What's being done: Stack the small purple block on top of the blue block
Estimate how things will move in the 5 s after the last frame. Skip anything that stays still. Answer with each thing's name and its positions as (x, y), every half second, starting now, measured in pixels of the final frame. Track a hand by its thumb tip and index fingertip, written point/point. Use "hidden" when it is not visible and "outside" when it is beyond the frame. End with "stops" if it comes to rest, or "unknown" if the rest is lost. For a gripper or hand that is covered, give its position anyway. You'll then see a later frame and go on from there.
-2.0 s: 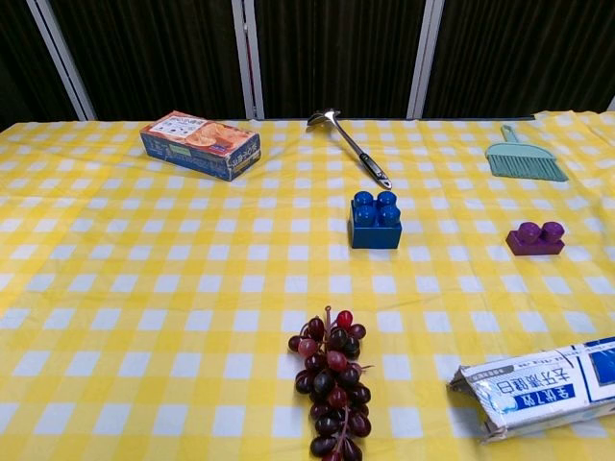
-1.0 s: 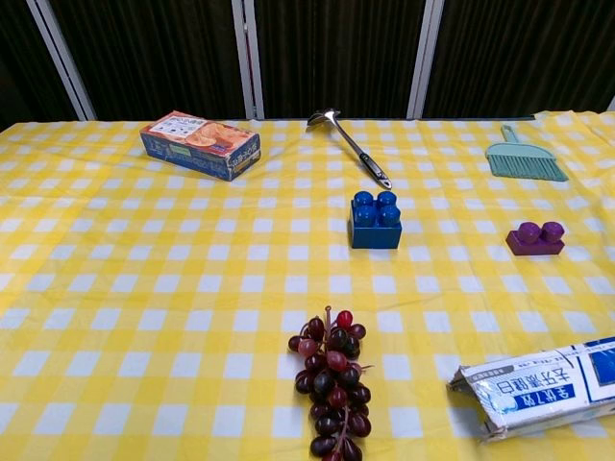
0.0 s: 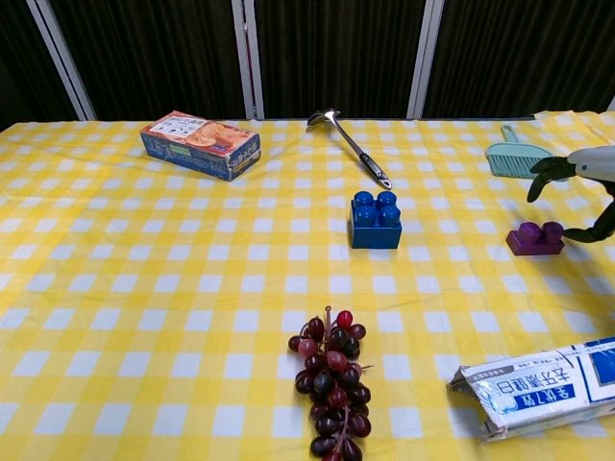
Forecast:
small purple block: (535, 239) (535, 239) (537, 242) (538, 243) (540, 242) (539, 236) (512, 215) (433, 209) (376, 202) (366, 197) (379, 202)
robot hand: (564, 233)/(530, 200) (554, 246)/(526, 219) (550, 250)/(527, 228) (547, 249)/(527, 229) (546, 248)/(528, 229) (544, 243)/(527, 223) (518, 222)/(499, 201) (438, 215)/(420, 193) (382, 207)/(365, 185) (373, 203)/(356, 181) (385, 207)/(371, 186)

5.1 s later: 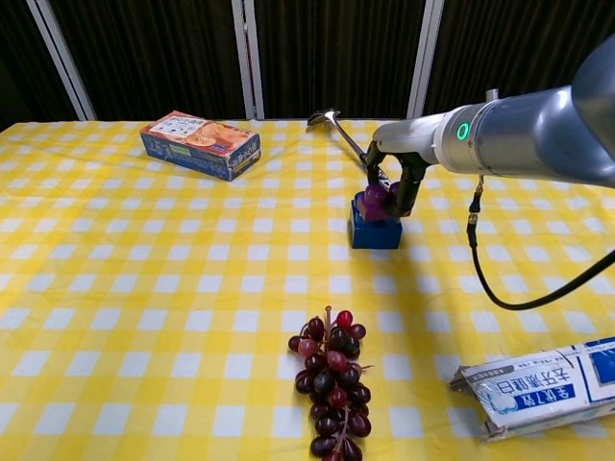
robot hand: (387, 208)/(374, 187) (390, 216)/(376, 193) (388, 219)/(375, 196) (388, 222)/(375, 198) (391, 224)/(376, 199) (393, 226)/(376, 200) (391, 229)/(373, 200) (395, 209)/(371, 174) (411, 208)/(387, 177) (419, 216)/(396, 190) (427, 200)/(401, 173)

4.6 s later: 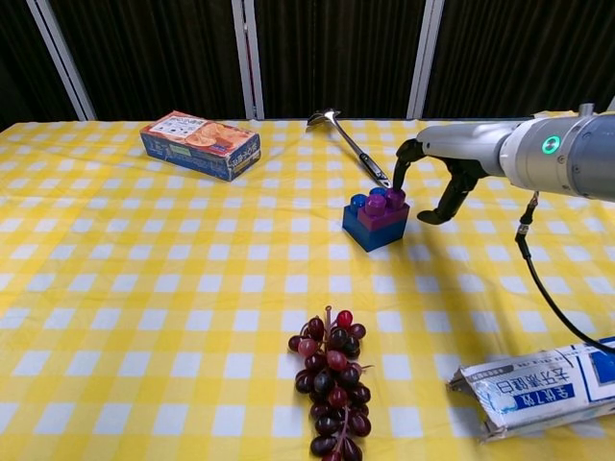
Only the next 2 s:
robot hand: (418, 216)/(396, 191) (431, 194)/(403, 166) (506, 163)/(504, 123) (585, 141)/(613, 88) outside

